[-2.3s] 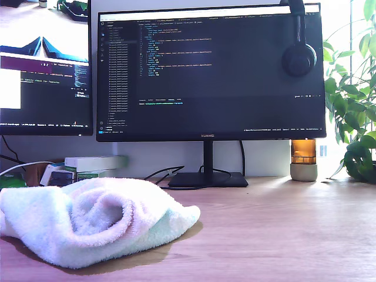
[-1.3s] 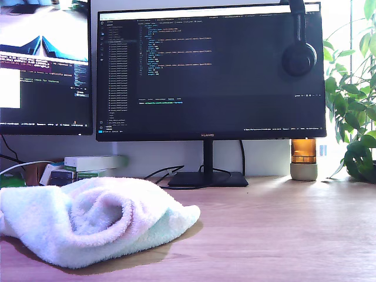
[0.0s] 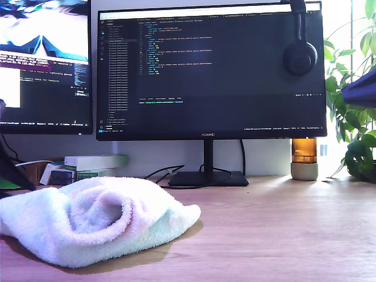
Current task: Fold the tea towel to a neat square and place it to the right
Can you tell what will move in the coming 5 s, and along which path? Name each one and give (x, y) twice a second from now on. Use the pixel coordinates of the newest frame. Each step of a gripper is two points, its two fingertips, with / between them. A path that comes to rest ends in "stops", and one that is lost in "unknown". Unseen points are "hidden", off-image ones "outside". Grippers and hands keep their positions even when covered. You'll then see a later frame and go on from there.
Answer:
pastel striped tea towel: (91, 220) (91, 219) (91, 219) (92, 219) (95, 203) (103, 185) (111, 170) (116, 164) (118, 160) (126, 165) (141, 177)
left gripper: (36, 190)/(14, 199) (50, 191)/(29, 200) (64, 192)/(43, 201) (79, 193)/(58, 203) (98, 118)/(93, 121) (121, 52)/(116, 56) (128, 11)/(124, 15) (137, 0)/(133, 1) (147, 0)/(144, 0) (163, 13)/(160, 14) (187, 45)/(184, 48)
right gripper: (342, 91)/(344, 100) (340, 96)/(342, 105) (338, 101)/(341, 109) (337, 106)/(339, 114) (330, 100)/(332, 108) (303, 75)/(306, 83) (216, 73)/(220, 80) (161, 27)/(166, 36) (175, 69)/(179, 75) (216, 98)/(220, 103) (256, 113)/(259, 118)

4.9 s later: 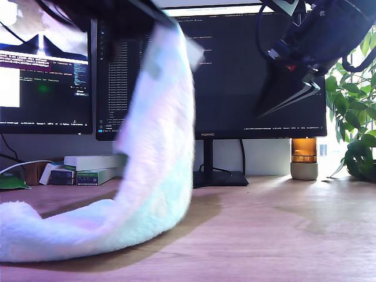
pastel striped tea towel: (134, 172) (168, 140) (207, 153) (195, 183) (170, 211) (154, 215) (130, 216) (128, 216) (126, 216) (126, 216) (137, 212)
left gripper: (177, 26)/(174, 28) outside (243, 43)/(239, 45) (187, 96)/(187, 96) (116, 163)/(121, 160) (83, 181)/(87, 177) (52, 182)/(57, 179) (52, 182)/(56, 179) (51, 182)/(56, 179) (51, 182)/(56, 179) (56, 182)/(60, 178)
right gripper: (253, 113)/(256, 118) (261, 115)/(265, 119) (275, 119)/(279, 123) (245, 130)/(248, 134) (202, 142)/(206, 147) (173, 133)/(176, 137) (158, 173)/(163, 179) (154, 171)/(160, 179) (147, 172)/(156, 180) (129, 178)/(147, 186) (143, 179)/(146, 182)

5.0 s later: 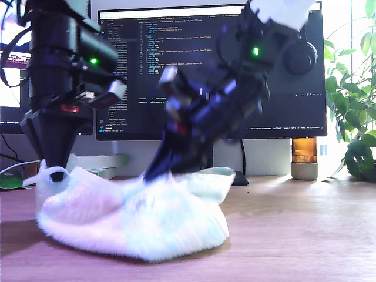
pastel striped tea towel: (137, 212) (145, 176) (152, 148) (160, 119) (168, 91) (172, 78) (167, 80) (167, 89) (161, 108) (163, 113) (151, 117)
left gripper: (56, 182)/(60, 178) (54, 172)/(58, 169) (76, 78)/(79, 74) (95, 49)/(98, 47) (117, 15)/(119, 12) (119, 1)/(121, 0) outside outside (112, 16)/(113, 14) (108, 29)/(110, 27) (87, 40)/(89, 37)
right gripper: (143, 179)/(146, 182) (153, 119)/(156, 123) (183, 102)/(187, 105) (197, 43)/(201, 44) (201, 13)/(204, 15) (202, 0)/(206, 0) outside outside (206, 21)/(209, 22) (208, 31)/(211, 32) (197, 44)/(200, 45)

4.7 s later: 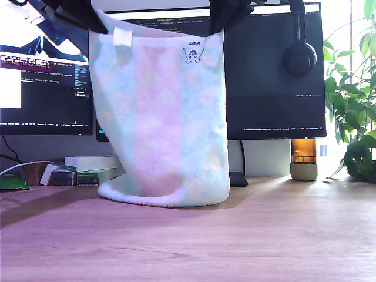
pastel striped tea towel: (163, 114) (142, 119) (142, 118) (145, 134) (152, 129) (170, 134) (183, 145) (184, 182) (180, 211) (176, 224) (170, 226)
left gripper: (106, 33)/(108, 31) (73, 44)/(76, 41) (63, 39)/(65, 35) (51, 50)/(53, 46) (44, 46)/(48, 40) (34, 42)/(37, 37) (19, 23)/(23, 18) (55, 80)/(59, 75) (89, 138)/(93, 133) (97, 178)/(101, 173) (97, 188)/(101, 183)
right gripper: (209, 34)/(212, 35) (189, 51)/(193, 52) (209, 29)/(213, 30) (246, 69)/(250, 71) (266, 68)/(271, 70) (347, 47)/(354, 48) outside outside (245, 126)/(250, 130) (228, 154)/(232, 158) (220, 167)/(224, 171)

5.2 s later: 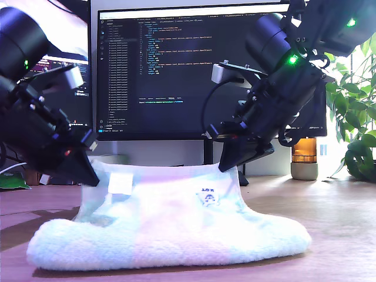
pastel striped tea towel: (167, 224) (166, 228) (165, 231) (164, 234) stops
left gripper: (96, 186)/(99, 182) (89, 179)/(92, 174) (82, 172)/(85, 167) (75, 164)/(78, 160) (75, 206)/(78, 201) (75, 247)/(79, 243) (73, 244)/(77, 240) (77, 207)/(82, 201) (77, 204)/(85, 196) stops
right gripper: (219, 168)/(222, 172) (229, 155)/(233, 159) (239, 142)/(243, 146) (249, 129)/(254, 133) (243, 179)/(248, 184) (238, 230)/(242, 235) (237, 212)/(241, 218) (236, 160)/(240, 166) (268, 184)/(273, 190) (271, 214)/(304, 250) (264, 226)/(286, 256)

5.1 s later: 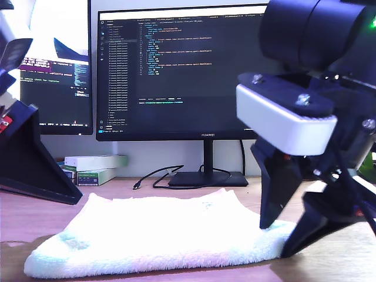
pastel striped tea towel: (164, 237) (166, 237) (162, 216) (161, 210) (161, 209) (160, 215) (154, 240) (146, 236) (139, 231) (135, 224) (134, 224)
left gripper: (75, 204)/(82, 196) (74, 204)/(82, 196) (89, 213)/(98, 203) (93, 240)/(101, 230) (93, 271)/(100, 261) (80, 275)/(88, 267) (82, 272)/(92, 265) (69, 251)/(81, 242) (65, 231)/(72, 226) (72, 220)/(78, 214) (70, 224)/(77, 219)
right gripper: (263, 229)/(283, 257) (275, 236)/(281, 248) (238, 168)/(242, 176) (226, 150)/(230, 156) (224, 147)/(229, 153) (241, 159)/(246, 165) (286, 184)/(292, 192) (260, 191)/(265, 198) (225, 204)/(230, 208) (217, 190)/(221, 194) (211, 186)/(216, 190)

